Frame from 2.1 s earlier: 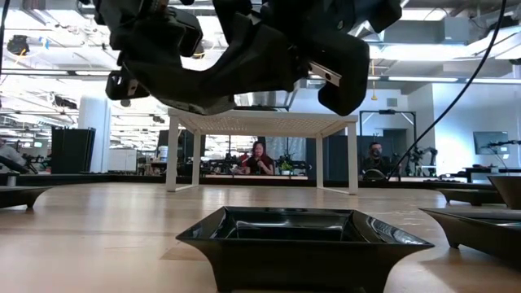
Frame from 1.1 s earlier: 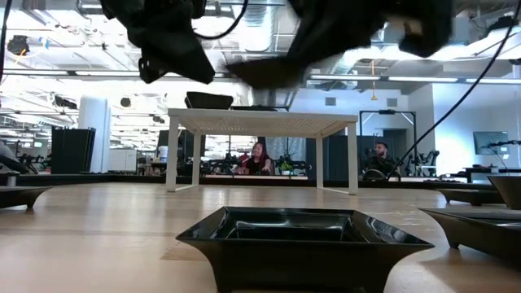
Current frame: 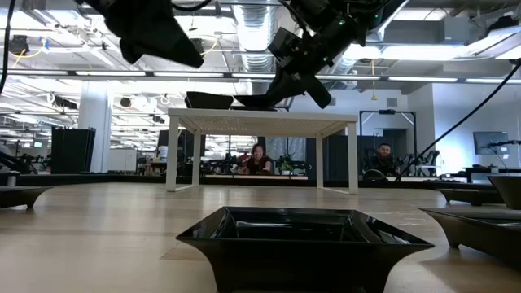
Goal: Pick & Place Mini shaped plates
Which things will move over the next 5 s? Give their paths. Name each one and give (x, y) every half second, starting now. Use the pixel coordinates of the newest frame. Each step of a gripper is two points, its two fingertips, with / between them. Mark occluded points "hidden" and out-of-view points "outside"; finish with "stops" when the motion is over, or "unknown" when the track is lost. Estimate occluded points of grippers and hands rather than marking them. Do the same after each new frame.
black rounded mini plate: (256, 101) (257, 89) (269, 84) (263, 92) (262, 96) (259, 103) (258, 106) stops
robot's right gripper: (264, 101)/(264, 101) (266, 90)/(266, 90) (278, 84)/(278, 84) (274, 95)/(274, 95) (274, 93)/(274, 93) (272, 90)/(269, 88) (269, 111)/(266, 108) (269, 82)/(266, 80) (317, 12)/(311, 13) (408, 42)/(369, 62) outside/(456, 203)

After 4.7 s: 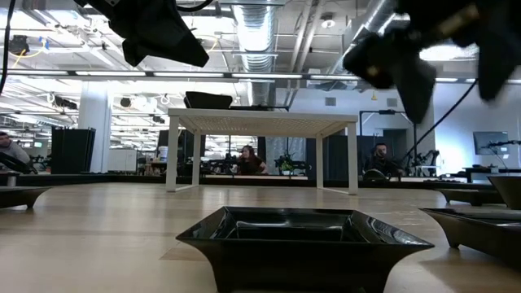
black square mini plate: (493, 233) (493, 233) (499, 233) (490, 195) (416, 120) (316, 54) (308, 107) (307, 113) stops
robot's right gripper: (486, 100)/(417, 122) outside/(478, 238) outside/(507, 244) (505, 207)/(502, 208) (400, 118)/(400, 118) (323, 55)/(323, 55) (318, 107)/(318, 107) (315, 117)/(315, 118) (307, 108)/(307, 110) (331, 24)/(329, 29) (429, 35)/(419, 43)

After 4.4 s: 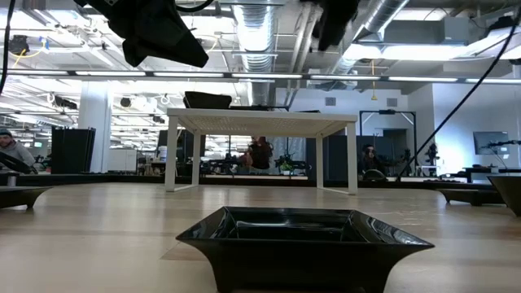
black square mini plate: (473, 196) (473, 196) (473, 196) (473, 196) (473, 196) (473, 196) (466, 196) (408, 139) (364, 101) (340, 94) (316, 87)
robot's right gripper: (323, 49)/(321, 54) (411, 24)/(403, 32) (442, 83)/(432, 90) (486, 119)/(467, 125) (479, 165)/(465, 166) (469, 193)/(459, 193) (472, 200)/(468, 199) (448, 165)/(448, 165) (341, 74)/(341, 74) (325, 82)/(325, 82) (320, 94)/(320, 95)

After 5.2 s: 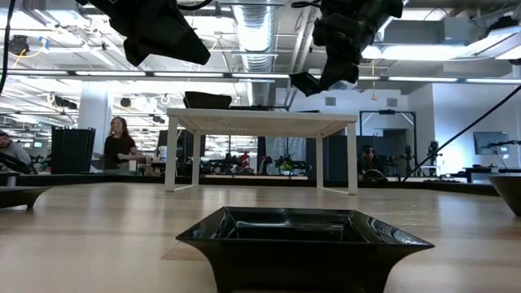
black square mini plate: (307, 84) (308, 86) (309, 88) (310, 92) (308, 99) (308, 107) (308, 112) stops
robot's left gripper: (207, 61)/(208, 58) (208, 61)/(209, 58) (208, 60)/(209, 58) (208, 60)/(209, 58) (208, 60)/(209, 58) (208, 60)/(209, 58) (208, 60)/(209, 57) (207, 56)/(207, 53) (202, 53)/(199, 42) (1, 84)/outside outside
robot's right gripper: (319, 89)/(319, 89) (324, 90)/(324, 90) (322, 90)/(322, 90) (318, 94)/(318, 94) (318, 108)/(318, 108) (316, 107)/(316, 108) (318, 69)/(317, 72) outside/(377, 10) (387, 11)/(374, 20) (344, 25)/(333, 31) (318, 45)/(306, 52)

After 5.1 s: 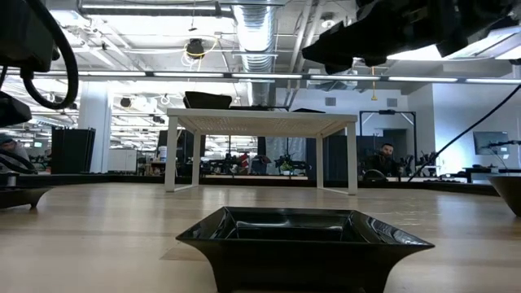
black square mini plate: (10, 198) (13, 198) (15, 198) (81, 152) (146, 107) (173, 85) (189, 82) (199, 80) (199, 87) (189, 162) (183, 209)
robot's left gripper: outside outside outside outside (146, 68)/(146, 67) (184, 66)/(184, 65) (180, 64)/(180, 63) (201, 63)/(200, 62) (198, 61)/(197, 59) (206, 66)/(203, 59) (206, 66)/(203, 59)
robot's right gripper: (313, 47)/(302, 54) (299, 42)/(288, 49) (298, 45)/(286, 51) (299, 42)/(286, 50) (283, 37)/(264, 45) (232, 75)/(219, 78) (218, 64)/(209, 67) (218, 71)/(212, 72) (218, 75)/(214, 75) (225, 91)/(222, 91) (256, 125)/(240, 124)

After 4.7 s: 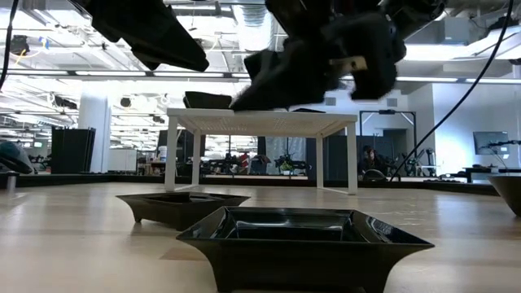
black square mini plate: (182, 209) (183, 209) (184, 208) (244, 133) (292, 75) (298, 87) (303, 100) (307, 110) stops
black square mini plate: (301, 249) (301, 249) (301, 249) (301, 249) (301, 249) (301, 249) (301, 249) (301, 249) (301, 249) (301, 249) (282, 244)
robot's left gripper: (206, 66)/(203, 59) (211, 60)/(208, 52) (213, 56)/(210, 48) (213, 55)/(210, 47) (213, 55)/(210, 47) (213, 55)/(210, 47) (214, 53)/(212, 45) (215, 53)/(212, 44) (215, 52)/(212, 43) (218, 47)/(215, 37) (220, 45)/(218, 36)
robot's right gripper: (233, 104)/(232, 104) (229, 169)/(210, 162) (213, 214)/(205, 209) (256, 137)/(256, 137) (298, 71)/(298, 71) (313, 96)/(313, 96) (309, 101)/(308, 100) (310, 101)/(307, 99) (313, 60)/(310, 61) (354, 95)/(346, 99) (312, 174)/(302, 181)

